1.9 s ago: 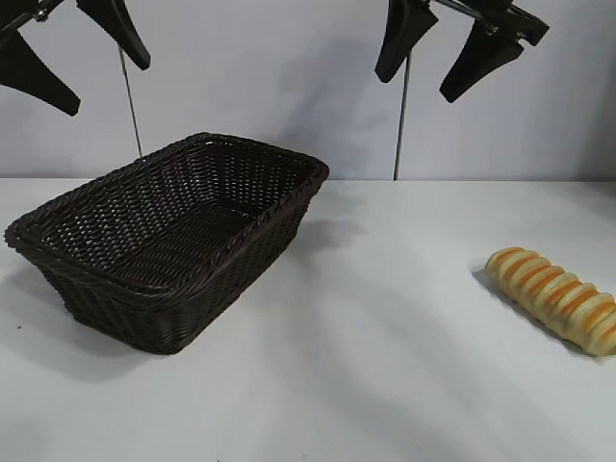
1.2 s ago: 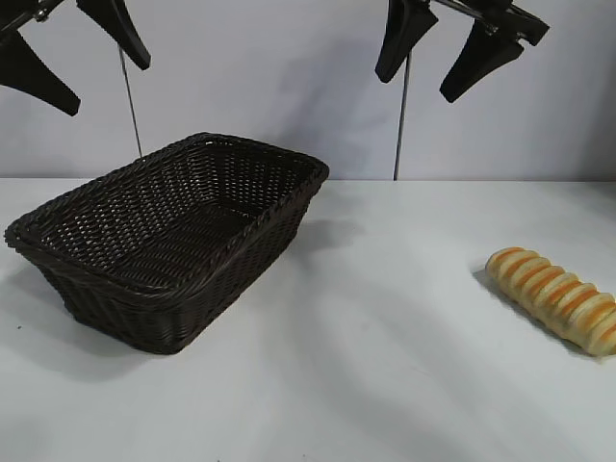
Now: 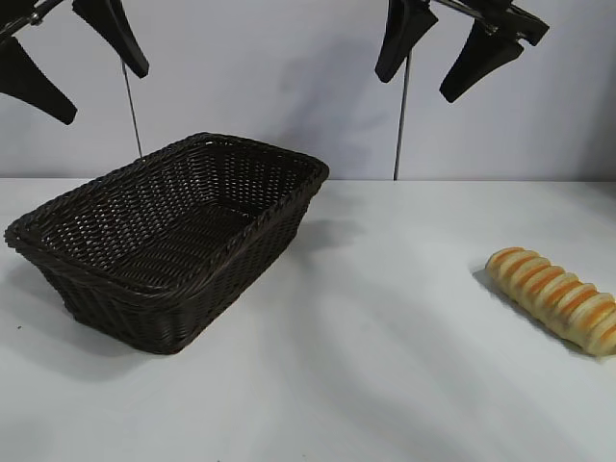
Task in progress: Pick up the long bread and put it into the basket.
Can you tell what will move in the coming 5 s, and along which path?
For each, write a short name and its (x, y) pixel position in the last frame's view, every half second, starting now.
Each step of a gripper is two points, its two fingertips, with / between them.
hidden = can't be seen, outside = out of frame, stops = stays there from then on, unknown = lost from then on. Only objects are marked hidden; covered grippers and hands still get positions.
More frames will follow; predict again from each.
dark wicker basket: (170, 241) (170, 241) (170, 241) (170, 241) (171, 241) (172, 241) (188, 227) (216, 204) (239, 220) (260, 246) (261, 258)
left gripper: (71, 120)/(144, 74) (44, 135)/(128, 89) (9, 176)/(93, 127) (24, 259)/(103, 189) (48, 289)/(104, 230) (69, 303)/(98, 264) (82, 287)/(98, 261) (87, 245)/(102, 228) (104, 240)/(123, 228) (123, 245)/(147, 237) (120, 251)/(150, 243)

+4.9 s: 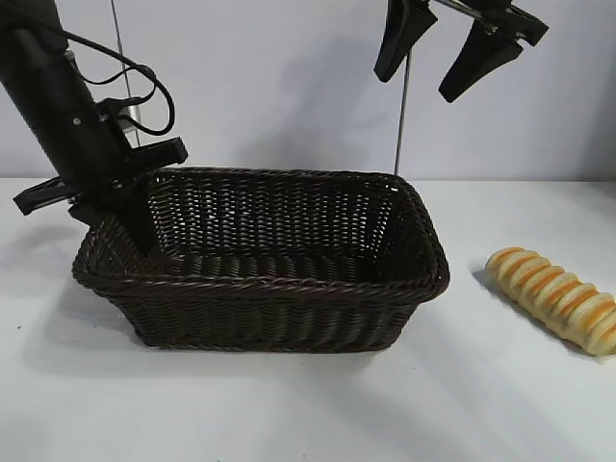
long striped bread: (556, 300) (556, 300) (556, 300) (556, 300) (556, 300) (556, 300) (556, 300) (558, 300) (541, 273) (491, 208) (441, 143)
left gripper: (123, 258)/(148, 251) (103, 216)/(162, 200) (114, 173)/(183, 141) (125, 156)/(193, 115) stops
right gripper: (381, 80)/(447, 99) (380, 79)/(446, 99) (380, 79)/(446, 99) (382, 80)/(447, 100) (433, 133)/(500, 138) (498, 213)/(564, 202) (536, 277)/(599, 260) (556, 303)/(607, 286) (544, 274)/(575, 264) (496, 207)/(521, 198) (447, 141)/(467, 133)

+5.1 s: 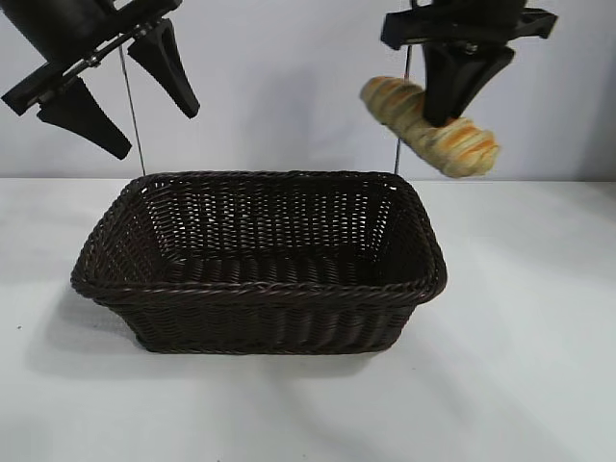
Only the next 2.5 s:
long striped bread: (429, 127) (294, 196) (274, 268) (264, 270) stops
right gripper: (435, 125)/(454, 117) (303, 195)/(322, 186) (277, 224)/(321, 214) (319, 145)/(378, 145) (342, 103)/(407, 111) (348, 92)/(414, 106)

